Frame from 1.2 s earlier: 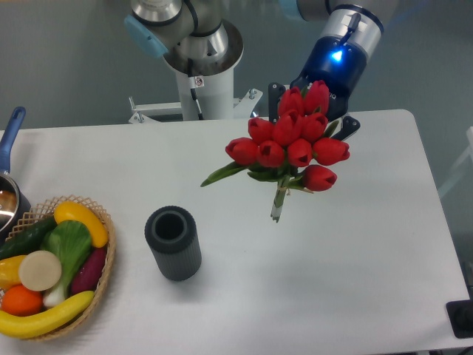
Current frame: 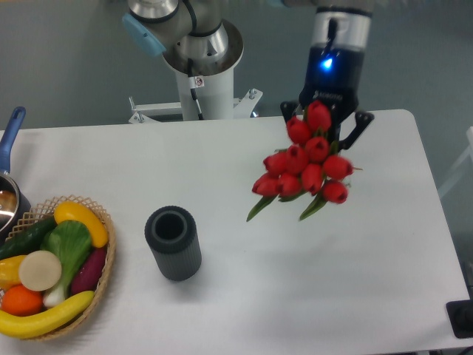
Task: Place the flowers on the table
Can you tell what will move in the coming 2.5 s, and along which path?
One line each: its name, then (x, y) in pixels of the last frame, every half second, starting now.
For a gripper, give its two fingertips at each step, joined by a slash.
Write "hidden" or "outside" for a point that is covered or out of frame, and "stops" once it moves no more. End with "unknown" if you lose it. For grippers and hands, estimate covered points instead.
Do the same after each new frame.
red tulip bouquet: (305, 164) (302, 191) (296, 213) (290, 234) (290, 243) (290, 243)
gripper: (326, 173)/(306, 169) (320, 189)/(305, 183) (311, 215)/(299, 206) (301, 229)/(290, 220) (310, 239)/(284, 216) (349, 225)/(312, 204)

